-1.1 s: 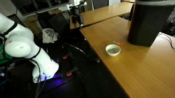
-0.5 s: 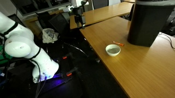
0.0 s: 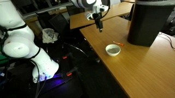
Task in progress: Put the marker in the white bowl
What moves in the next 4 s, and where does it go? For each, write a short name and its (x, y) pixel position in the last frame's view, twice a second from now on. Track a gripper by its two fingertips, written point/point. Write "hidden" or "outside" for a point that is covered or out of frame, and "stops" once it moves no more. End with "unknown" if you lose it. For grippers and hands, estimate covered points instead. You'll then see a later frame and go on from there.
orange and white marker: (119, 44) (119, 44) (119, 44) (119, 44) (118, 43) (117, 43) (114, 46) (112, 48) (110, 50)
gripper: (101, 32)/(98, 28) (111, 37)/(110, 32) (116, 41)/(118, 37) (116, 45)/(119, 41) (118, 44)/(119, 43) (116, 43)/(117, 42) (113, 42)/(113, 41) (111, 47)/(111, 47) (112, 44)/(115, 41)

